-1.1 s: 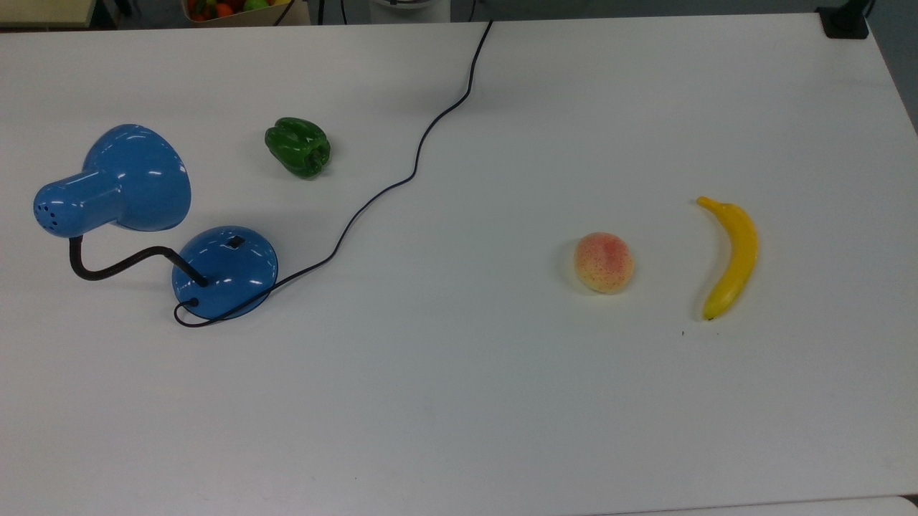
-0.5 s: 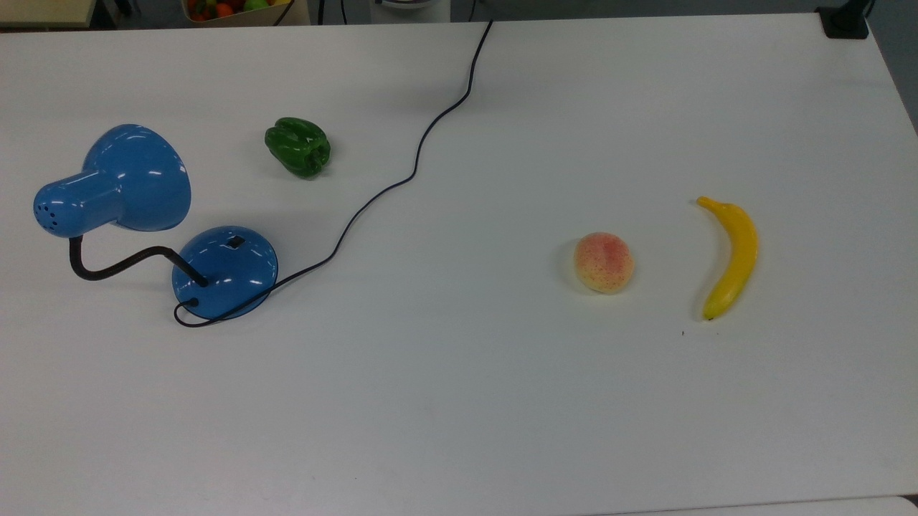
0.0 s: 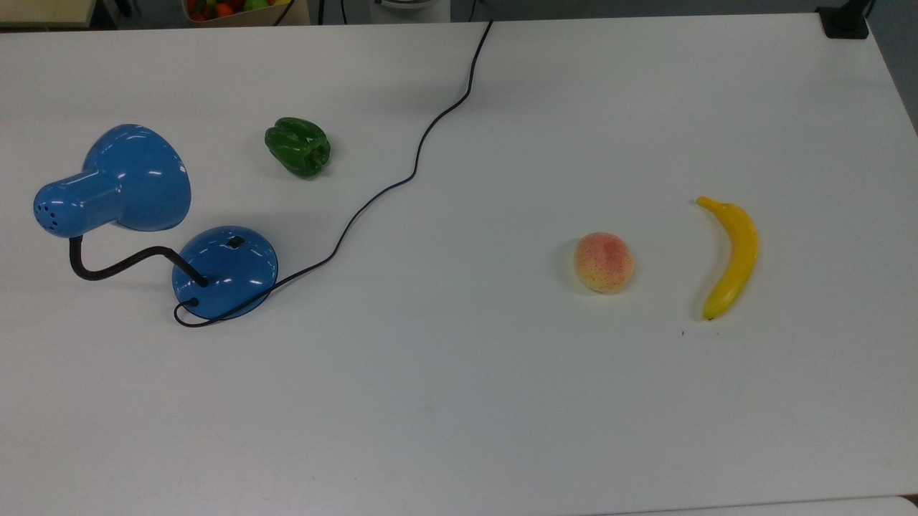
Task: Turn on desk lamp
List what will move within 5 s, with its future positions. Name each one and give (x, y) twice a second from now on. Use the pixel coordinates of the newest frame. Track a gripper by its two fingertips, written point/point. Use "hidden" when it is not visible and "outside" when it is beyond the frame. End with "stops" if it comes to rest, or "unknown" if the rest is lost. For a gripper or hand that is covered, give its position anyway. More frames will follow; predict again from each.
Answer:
gripper: outside (320, 3)/(346, 4) (333, 4)/(334, 4) (328, 38)/(329, 38) (307, 95)/(307, 95) (280, 146)/(281, 146) (249, 199)/(250, 199) (241, 229)/(241, 229) (235, 241)/(235, 242) (232, 245)/(232, 245) (230, 248)/(231, 248)

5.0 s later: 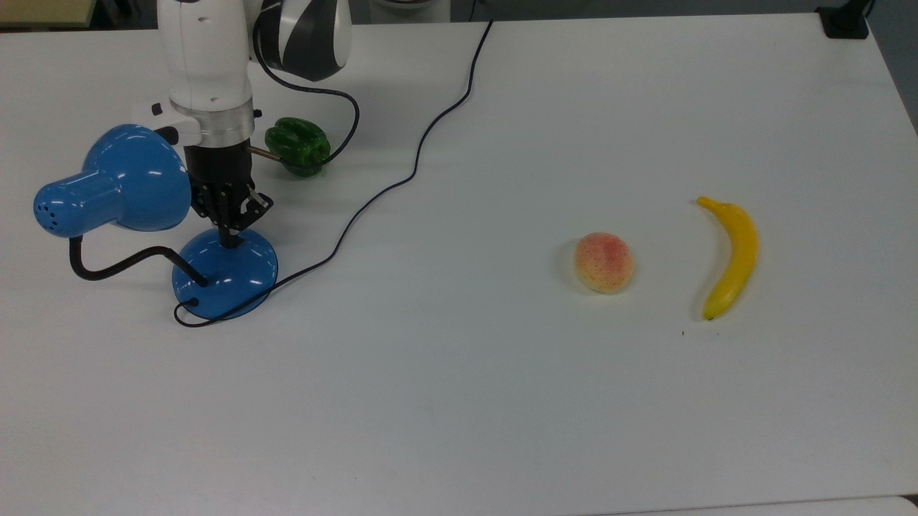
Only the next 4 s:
gripper: (230, 248)/(231, 248) (230, 249)/(231, 249) (227, 252)/(228, 253) (224, 253)/(224, 254) (240, 221)/(241, 221) (321, 154)/(322, 154) (351, 64)/(352, 64) (321, 19)/(358, 21) (293, 3)/(370, 7)

